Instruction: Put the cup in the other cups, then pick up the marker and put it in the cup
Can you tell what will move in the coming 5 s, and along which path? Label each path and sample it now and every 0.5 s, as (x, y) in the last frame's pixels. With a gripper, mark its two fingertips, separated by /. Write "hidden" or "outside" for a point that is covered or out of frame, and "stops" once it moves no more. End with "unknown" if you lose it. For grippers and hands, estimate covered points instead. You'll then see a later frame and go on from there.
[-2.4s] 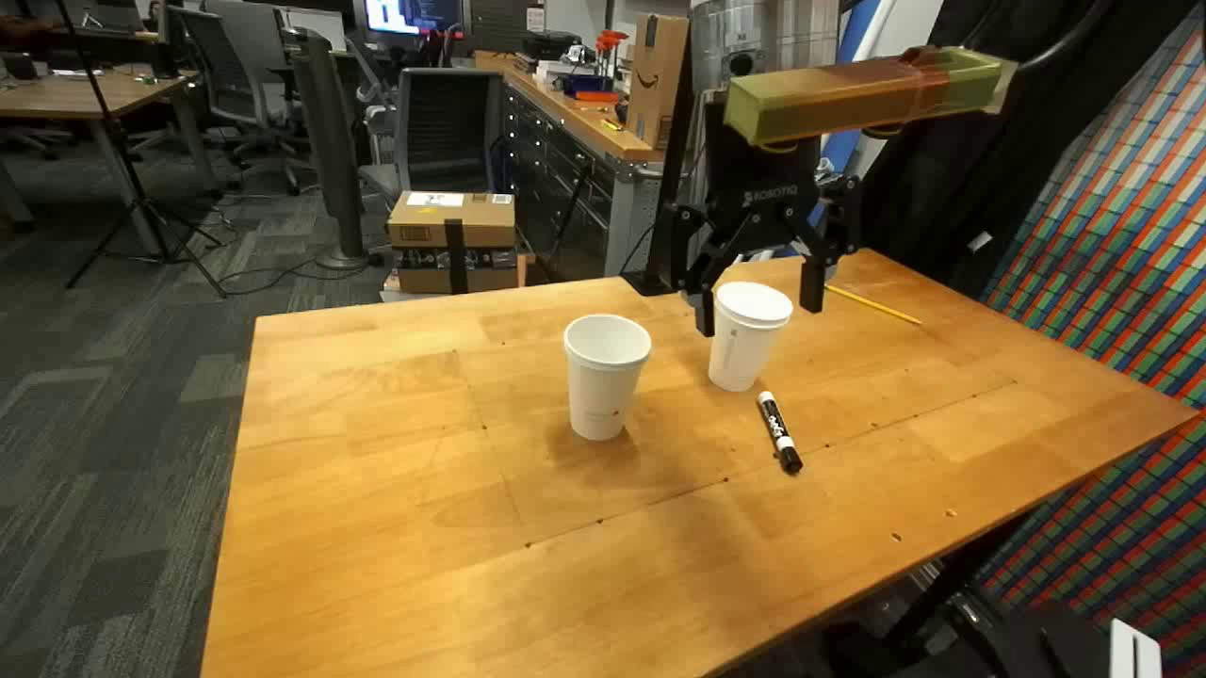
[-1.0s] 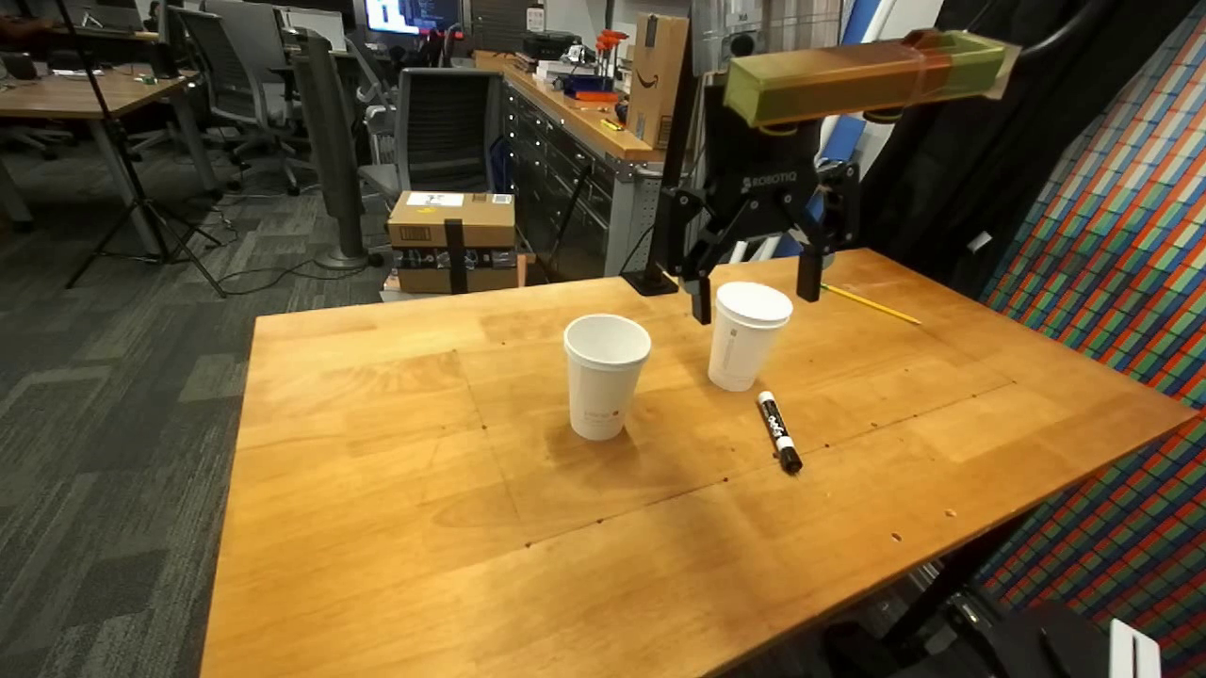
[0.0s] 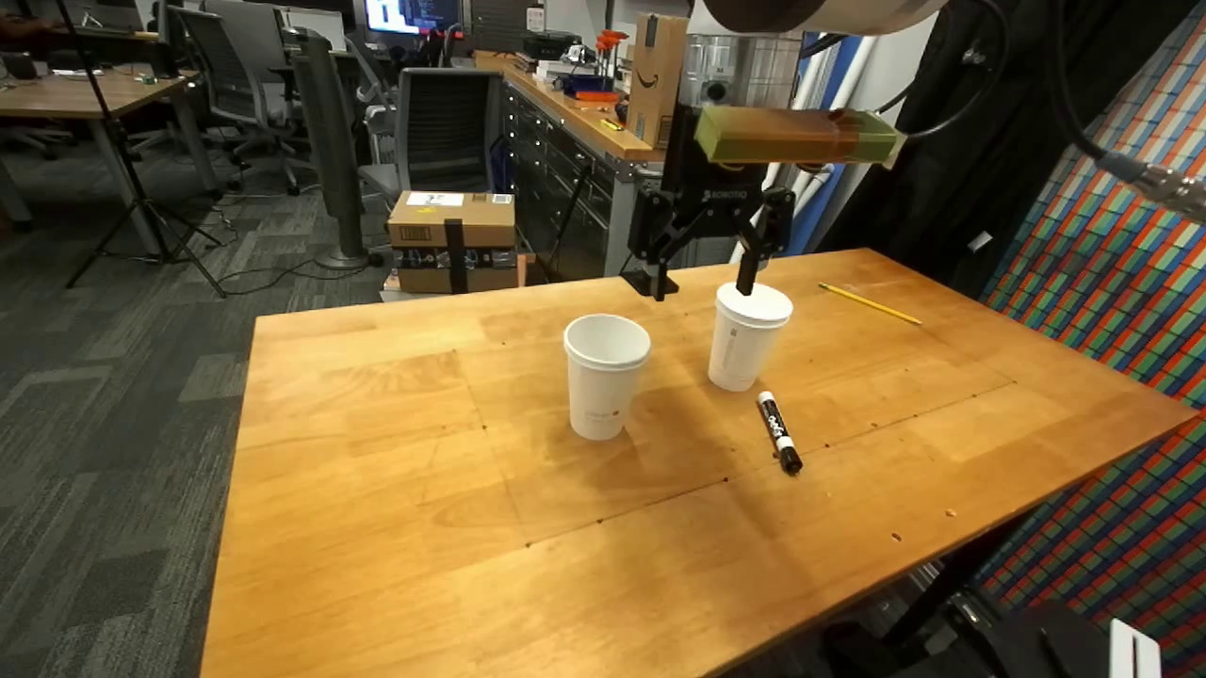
white paper cup: (746, 337) (746, 337) (746, 337) (746, 337) (752, 339) (764, 341) (761, 340) (734, 307) (695, 249) (676, 200) (680, 197)
gripper: (741, 291)/(662, 298) (774, 264)/(706, 268) (770, 279)/(709, 282) (762, 303)/(706, 308) (771, 322)/(721, 330) (762, 346)/(732, 353) (743, 352)/(740, 353) (716, 331)/(712, 332) (668, 246)/(664, 247) (640, 209)/(636, 210) (658, 214)/(654, 217)

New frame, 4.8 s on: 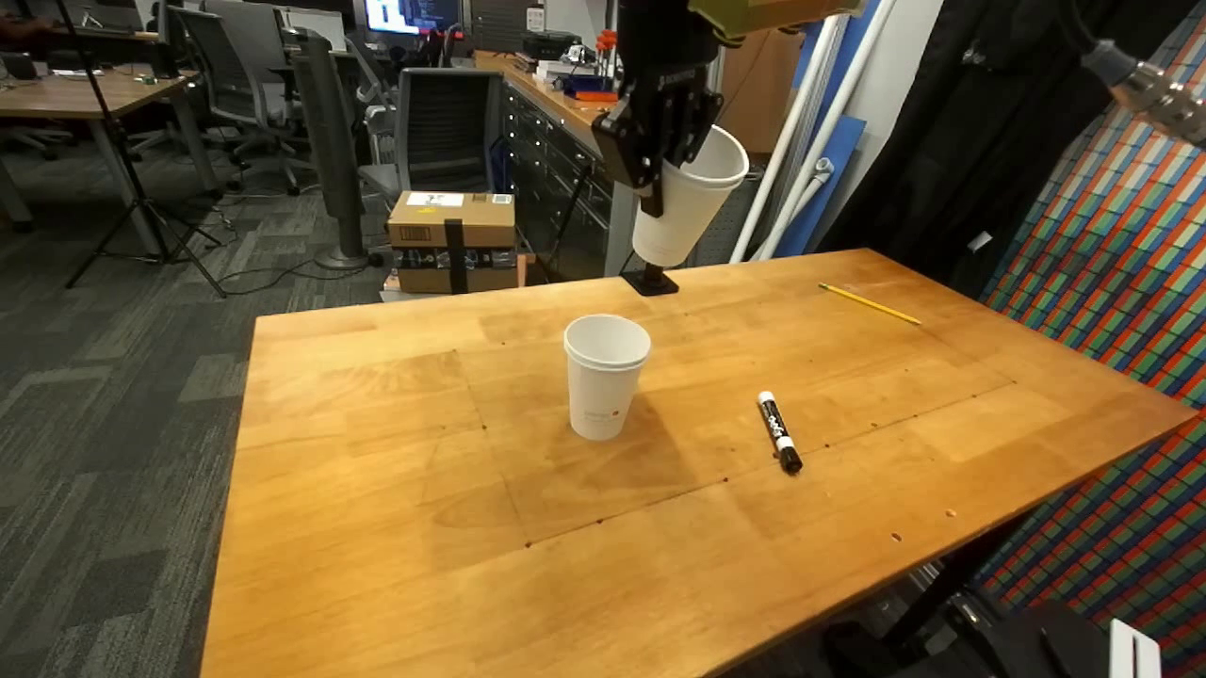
white paper cup: (686, 194) (660, 206) (588, 239) (596, 263) (605, 268) (614, 270) (624, 271) (601, 360) stops
gripper: (657, 210)/(653, 212) (630, 221)/(625, 224) (550, 262)/(544, 265) (557, 291)/(551, 294) (578, 277)/(573, 279) (601, 266)/(593, 269) (595, 269)/(591, 271) (598, 268)/(575, 280) (616, 249)/(551, 280) (663, 231)/(593, 258) (740, 204)/(663, 219)

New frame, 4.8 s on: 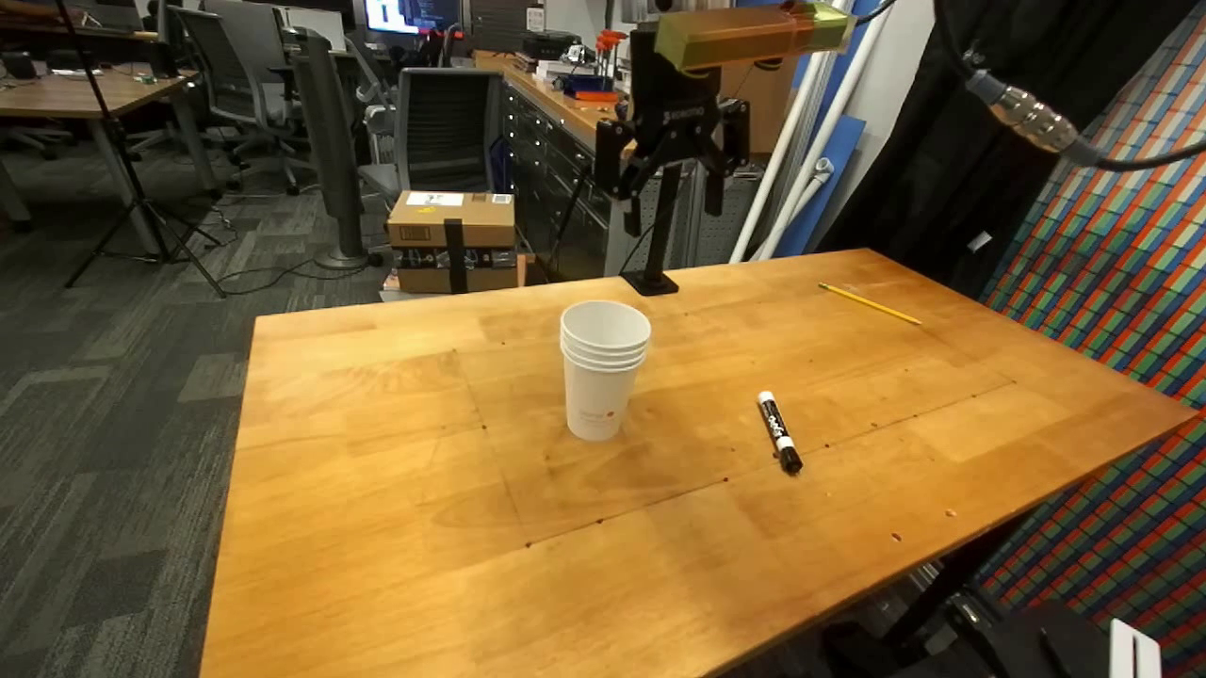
gripper: (710, 213)/(637, 233) (784, 198)/(699, 209) (858, 221)/(766, 229) (888, 272)/(795, 277) (886, 314)/(796, 312) (863, 349)/(781, 341) (855, 378)/(778, 372) (843, 382)/(775, 382) (837, 399)/(775, 406) (816, 402)/(759, 414) (796, 397)/(739, 413)

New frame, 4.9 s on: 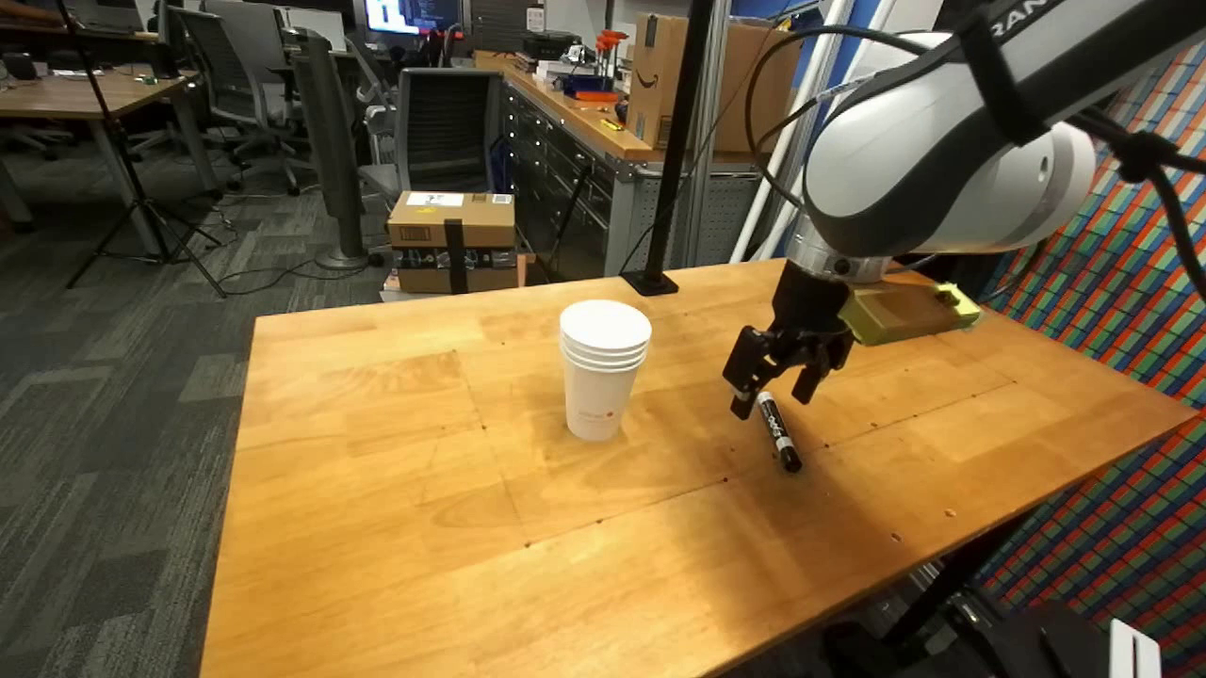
black and white marker: (778, 431) (778, 431) (778, 431) (781, 431) (791, 430) (789, 418) (786, 406) (759, 364) (710, 312) (653, 269) (629, 248)
gripper: (798, 399)/(742, 415) (801, 392)/(739, 409) (817, 404)/(750, 419) (839, 426)/(767, 439) (825, 440)/(788, 445) (818, 447)/(802, 449) (809, 429)/(793, 431) (775, 380)/(760, 382) (725, 322)/(710, 326) (660, 275)/(643, 278) (640, 253)/(622, 255)

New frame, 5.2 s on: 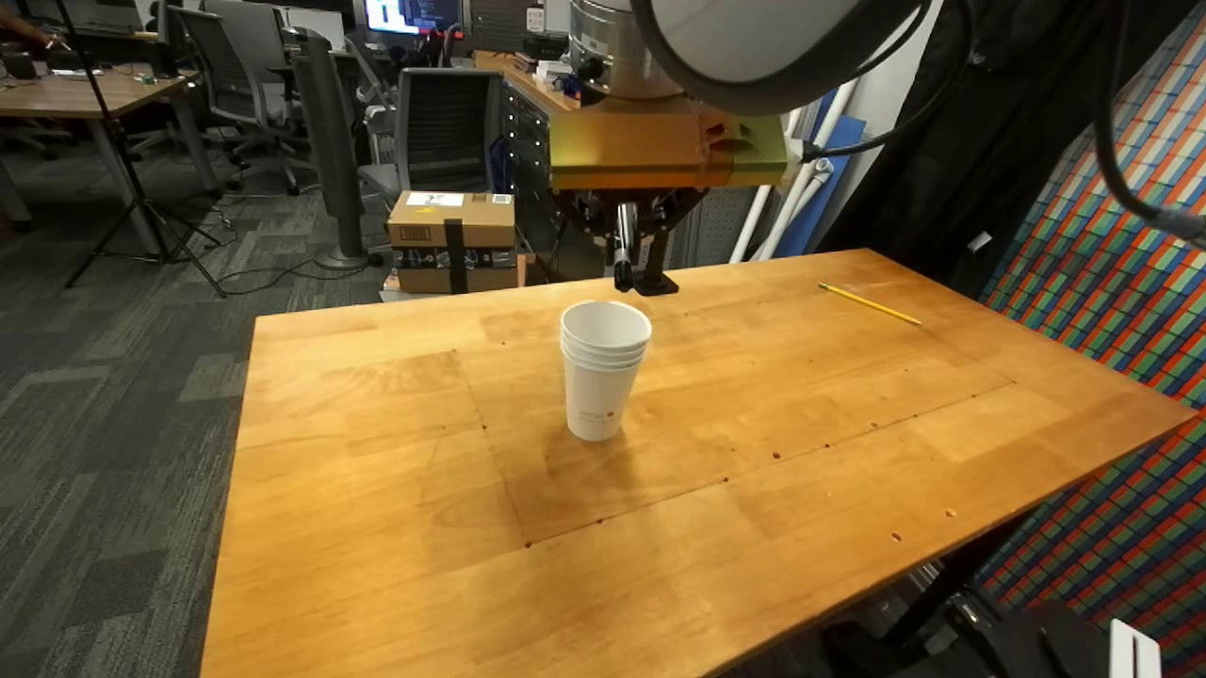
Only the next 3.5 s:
black and white marker: (624, 245) (595, 268) (591, 290) (589, 303) (596, 285) (605, 269) (605, 293) (600, 330)
gripper: (631, 255)/(612, 256) (603, 277)/(584, 276) (592, 301)/(573, 300) (595, 313)/(576, 312) (600, 288)/(581, 286) (609, 277)/(591, 275) (614, 275)/(588, 273) (640, 278)/(568, 272)

